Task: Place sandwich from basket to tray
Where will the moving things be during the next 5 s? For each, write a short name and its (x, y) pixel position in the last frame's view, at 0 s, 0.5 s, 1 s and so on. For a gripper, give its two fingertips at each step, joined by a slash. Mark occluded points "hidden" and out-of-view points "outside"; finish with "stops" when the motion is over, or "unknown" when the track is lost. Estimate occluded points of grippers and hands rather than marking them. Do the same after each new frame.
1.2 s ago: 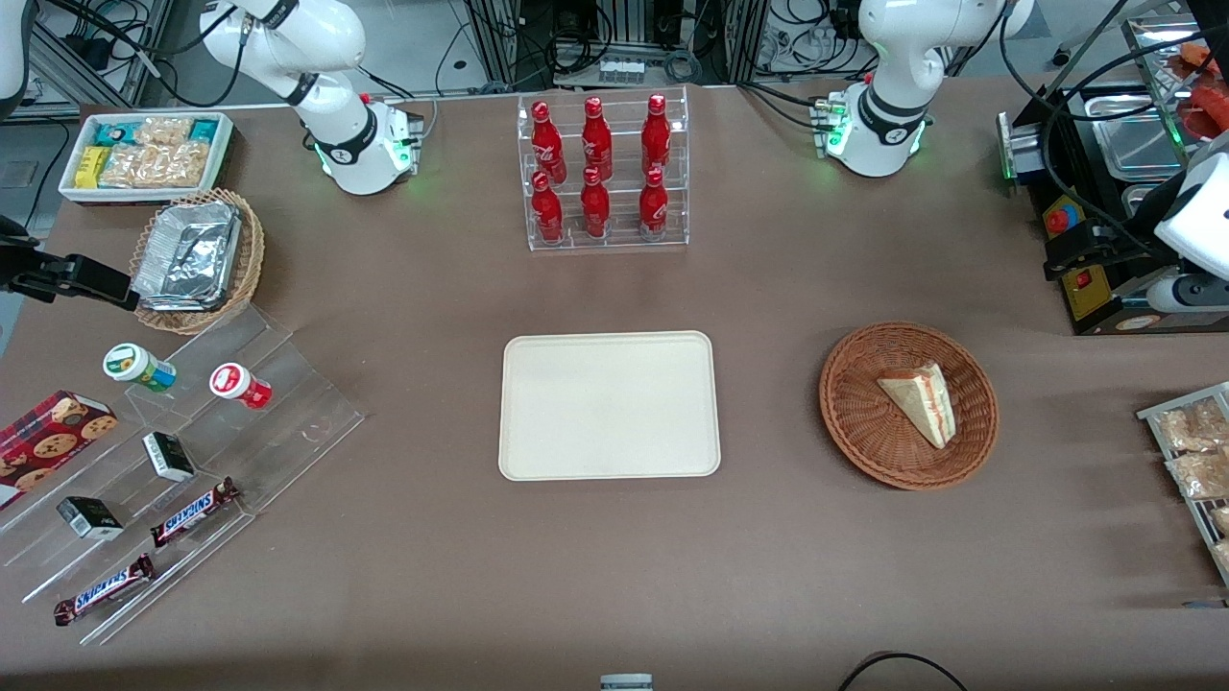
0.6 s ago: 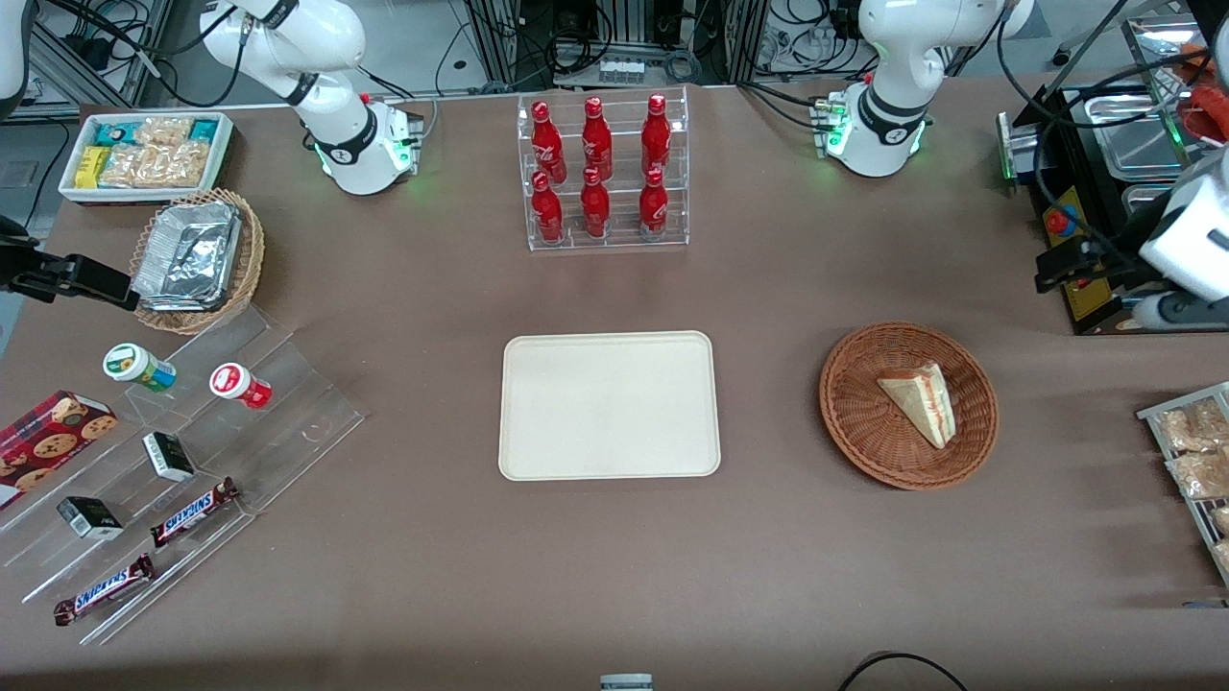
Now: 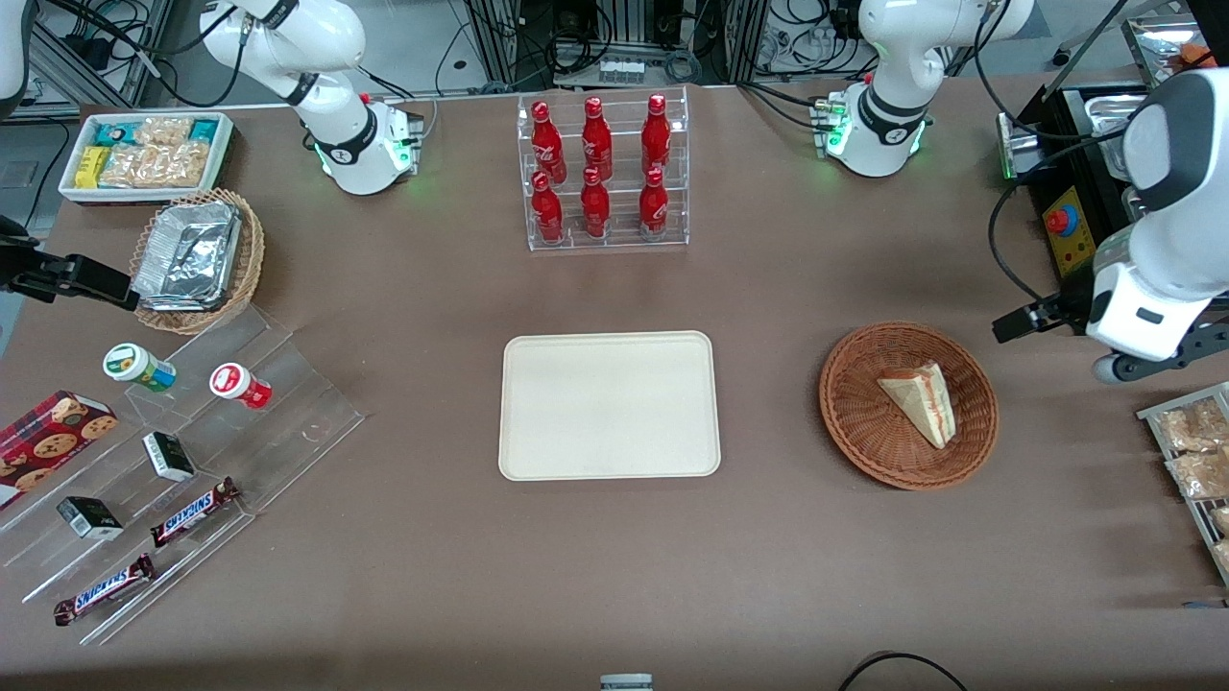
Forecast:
triangular sandwich: (922, 401) (922, 401) (922, 401) (922, 401) (922, 401) (923, 400) (936, 388) (895, 376) (801, 370) (702, 373) (647, 394)
gripper: (1000, 335)/(1063, 313) (972, 362)/(1022, 331) (932, 372)/(978, 342) (917, 383)/(959, 353) (904, 398)/(943, 368) (906, 393)/(926, 377) (928, 370)/(936, 364) (908, 352)/(918, 347) (793, 333)/(804, 331) (700, 336)/(711, 336) (643, 361)/(654, 362)

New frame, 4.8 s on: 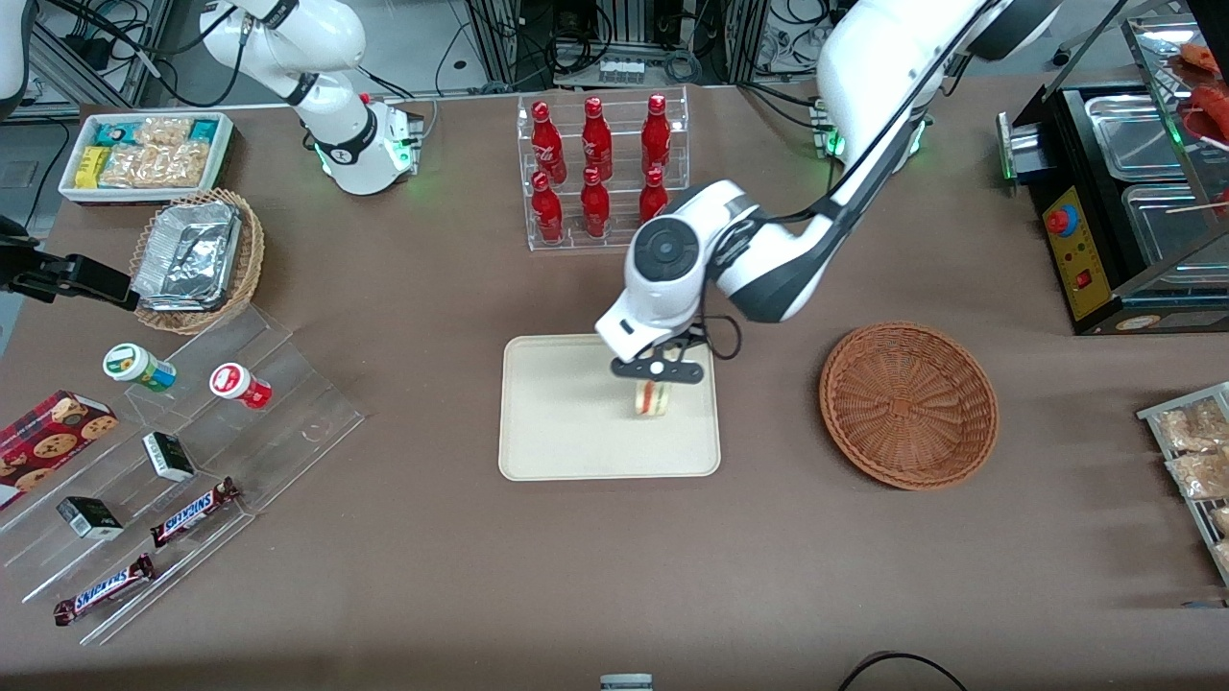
triangular sandwich: (651, 382) (640, 418) stops
gripper: (654, 349)/(664, 350) (641, 391)/(651, 391) (642, 403)/(652, 403) (640, 401)/(650, 401) (642, 401)/(652, 400) (627, 401)/(667, 398) (620, 402)/(672, 399) (623, 400)/(676, 396) (664, 395)/(724, 385) (776, 445)/(839, 424) (878, 434)/(949, 421)

